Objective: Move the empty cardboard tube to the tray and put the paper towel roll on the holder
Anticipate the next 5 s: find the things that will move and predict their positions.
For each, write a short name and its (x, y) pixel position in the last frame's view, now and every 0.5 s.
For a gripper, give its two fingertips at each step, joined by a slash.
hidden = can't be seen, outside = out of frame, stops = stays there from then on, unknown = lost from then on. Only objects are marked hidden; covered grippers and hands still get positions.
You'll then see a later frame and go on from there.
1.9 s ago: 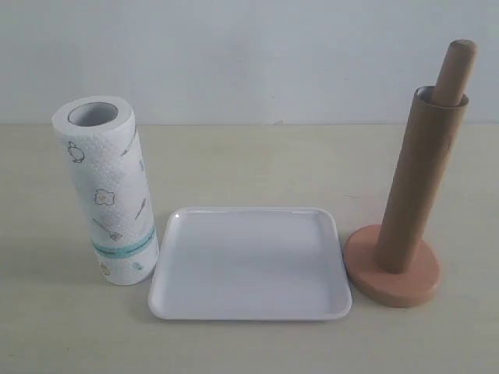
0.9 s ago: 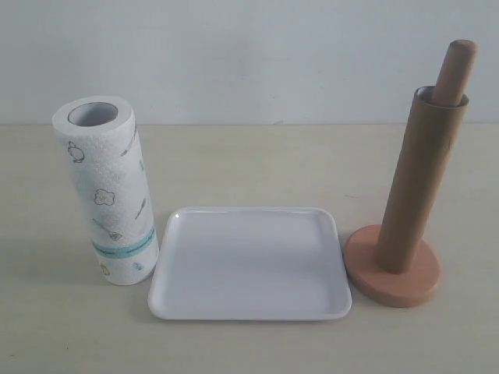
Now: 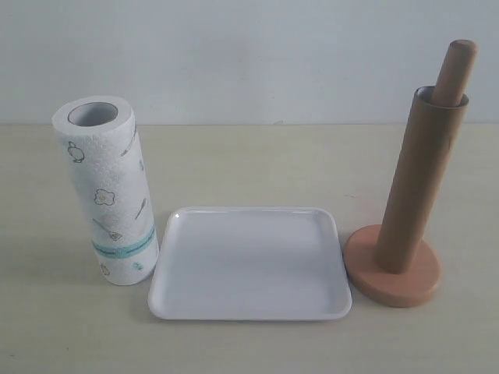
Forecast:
brown cardboard tube: (419, 181) (419, 181) (419, 181) (419, 181) (419, 181) (419, 181) (419, 181) (428, 156) (439, 125) (450, 93) hidden
robot's right gripper: outside (497, 163)/outside outside (468, 181)/outside (434, 169)/outside (397, 116)/(454, 105) (381, 131)/(434, 118) (392, 133)/(426, 124) (392, 132)/(426, 124) (425, 29)/(467, 17) outside

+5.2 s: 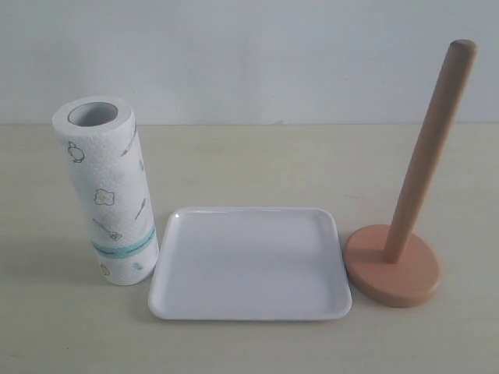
brown cardboard tube: hidden (308, 35) (280, 42) (265, 51) (271, 70) (286, 135) (290, 193) (278, 207) (268, 215) (258, 222) (248, 232)
robot's right gripper: outside outside outside outside (183, 11)/outside (223, 109)/(252, 72) (230, 195)/(247, 158) (213, 205)/(226, 167) (203, 217)/(217, 180) (207, 228)/(227, 182) (231, 227)/(250, 188)

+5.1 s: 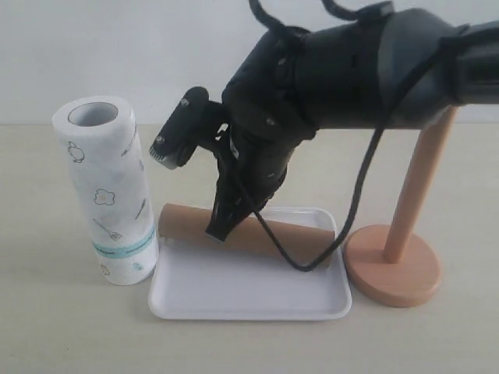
brown cardboard tube: (246, 235) (253, 244) (252, 251) (251, 258) stops
robot's right gripper: (238, 206)/(249, 185) (273, 73)/(273, 73) outside outside outside outside outside outside stops

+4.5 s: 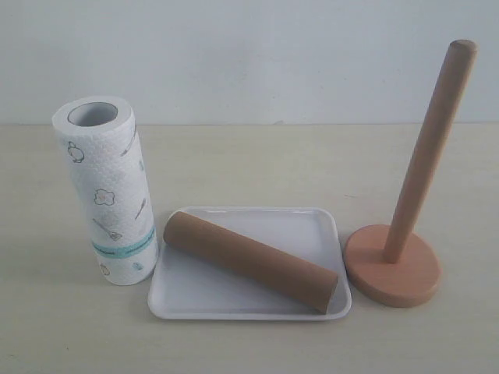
white printed paper towel roll: (110, 190) (110, 190) (110, 190) (110, 190) (110, 190) (110, 190) (110, 190) (111, 189) (115, 187) (115, 183) (93, 144)
robot's left gripper: outside outside outside outside (5, 199)/(31, 207) (13, 171)/(82, 193) (75, 153)/(133, 173) (117, 141)/(166, 168) (138, 144)/(173, 174) (123, 139)/(162, 161) (103, 112)/(147, 140)

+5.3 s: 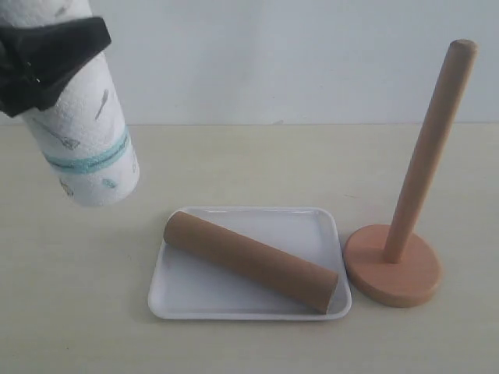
white printed paper towel roll: (66, 89) (66, 37) (274, 43) hidden (451, 9) (456, 21) (461, 33) (459, 56) (445, 93) (432, 131) (424, 159)
robot's left gripper: (57, 6)/(104, 25) outside outside outside outside outside outside outside (466, 23)/outside (437, 94)/outside (431, 105)/(493, 125)

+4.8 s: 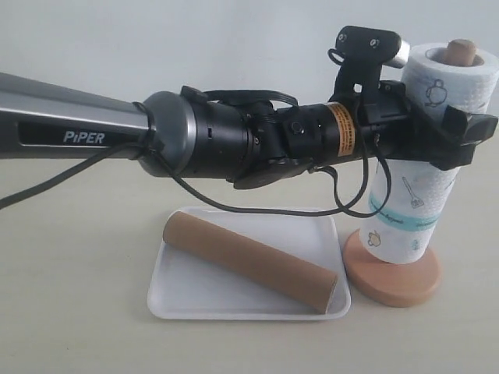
white printed paper towel roll: (424, 153) (425, 166) (425, 179) (426, 187) stops
robot's left gripper: (432, 103)/(495, 124) (425, 103)/outside (433, 66)/outside outside outside stops

